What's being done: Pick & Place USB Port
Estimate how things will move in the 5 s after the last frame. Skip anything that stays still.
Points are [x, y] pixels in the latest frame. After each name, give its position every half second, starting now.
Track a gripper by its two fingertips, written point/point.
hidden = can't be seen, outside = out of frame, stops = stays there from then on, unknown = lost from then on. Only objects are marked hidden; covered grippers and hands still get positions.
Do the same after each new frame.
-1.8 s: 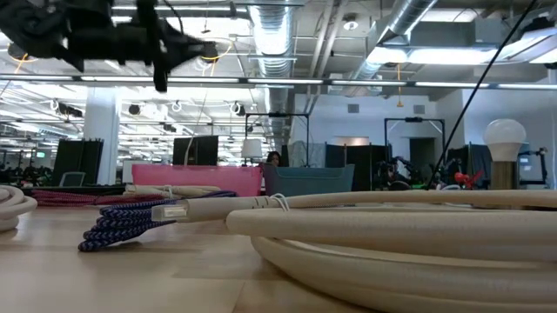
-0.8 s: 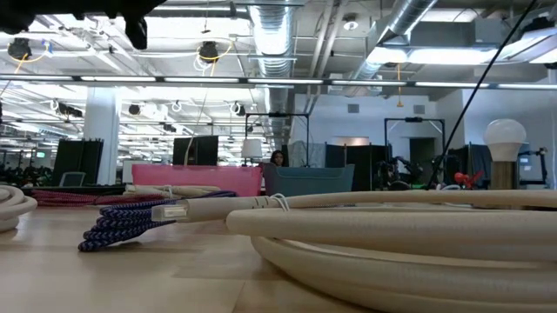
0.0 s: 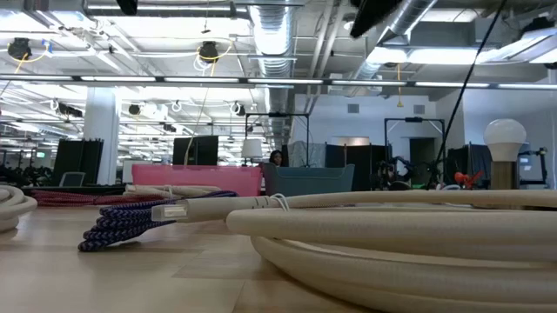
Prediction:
grey coiled cable: hidden hidden hidden hidden hidden hidden hidden hidden [301, 119] [327, 92] [327, 121]
blue braided cable: [155, 218] [155, 218] [155, 218] [155, 218] [155, 218] [155, 217] [153, 221] [148, 230] stops
robot's right gripper: [357, 34]/[353, 38] [344, 107]/[337, 108] [344, 169]/[329, 166] [332, 175]/[322, 173] [336, 174]/[325, 175] [331, 175]/[323, 175] [339, 217]/[329, 215] [331, 202]/[330, 202] [324, 119]/[324, 119] [339, 94]/[339, 94] [344, 128]/[344, 128]

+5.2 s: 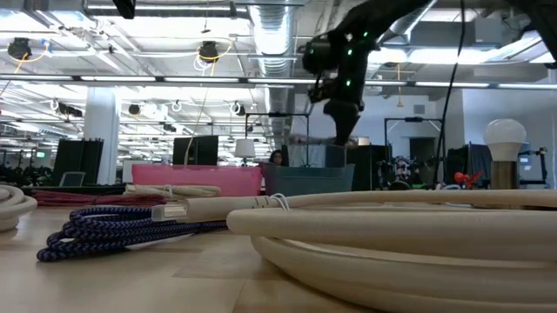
grey coiled cable: [322, 141] [310, 156] hidden hidden hidden hidden hidden hidden hidden hidden hidden
robot's right gripper: [339, 147]/[339, 147] [324, 164]/[324, 164] [325, 166]/[325, 166] [326, 162]/[328, 159] [321, 91]/[323, 91] [322, 19]/[323, 24] outside outside outside outside [456, 98]/[480, 124]

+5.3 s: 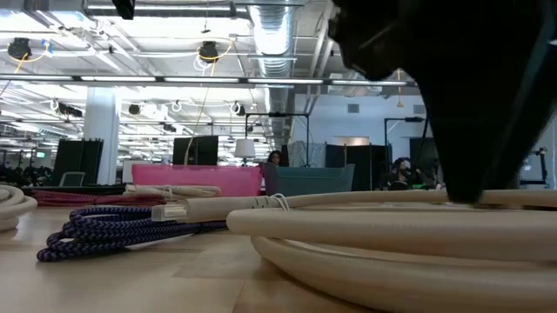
beige coiled USB cable: [405, 242] [426, 243] [413, 91] [343, 16] [277, 12] [251, 3] [219, 7] [211, 7] [204, 10] [201, 23] [198, 49]
robot's left gripper: outside outside outside outside outside outside outside outside outside outside [201, 26]/[202, 25]
robot's right gripper: [465, 173]/[487, 183] [500, 200]/[502, 201] [444, 82]/[444, 83] [366, 6]/[366, 6] [303, 9]/[303, 9] outside [234, 1]/[234, 1] [235, 3]/[235, 3] outside/[240, 0] outside outside

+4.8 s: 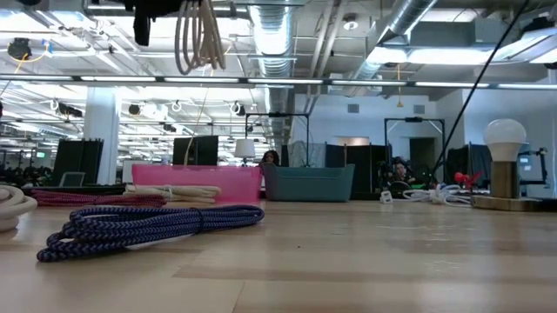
beige coiled USB cable: [199, 31] [195, 75] [192, 114] [192, 147] [191, 160] hidden hidden hidden hidden hidden hidden
robot's left gripper: [201, 2]/[201, 1] [199, 58]/[200, 57] [206, 106]/[207, 106] [204, 139]/[205, 139] [203, 148]/[206, 146] [216, 131]/[222, 126] [213, 22]/[213, 17] outside outside stops

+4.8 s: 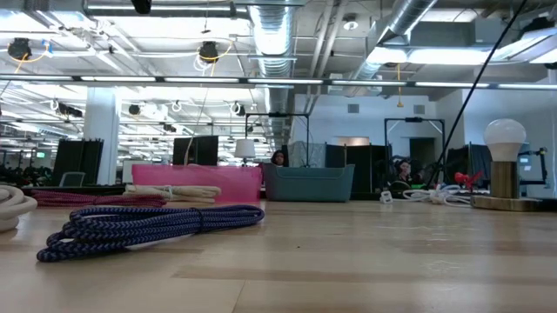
blue braided cable: [148, 230] [148, 230] [148, 230] [148, 230] [148, 230] [148, 230] [148, 230] [148, 230] [148, 230] [151, 221] [157, 207]
robot's right gripper: outside outside outside [290, 14]/[286, 23] [277, 83]/[268, 87] [268, 95]/[251, 101] [254, 123]/[241, 129] [257, 193]/[245, 193] [246, 189]/[238, 191] [252, 223]/[243, 223] [226, 212]/[226, 212]

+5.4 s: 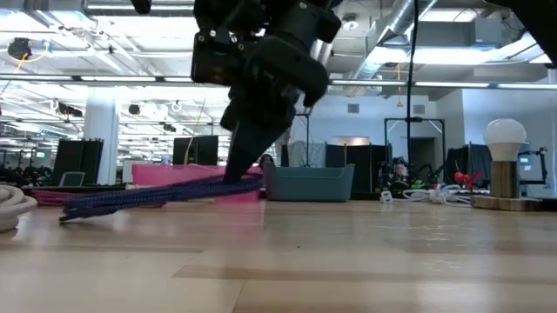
blue braided cable: [161, 196] [190, 106] [239, 66] [280, 71] [304, 90] [302, 140] [306, 162] hidden hidden hidden hidden
robot's right gripper: [231, 178]/[231, 178] [233, 77]/[233, 77] [277, 60]/[277, 60] [320, 57]/[320, 57] [326, 85]/[326, 85] [321, 136]/[321, 136] [319, 161]/[319, 161] [315, 160]/[315, 160] [320, 160]/[322, 159] [308, 106]/[310, 107] [291, 44]/[292, 46]

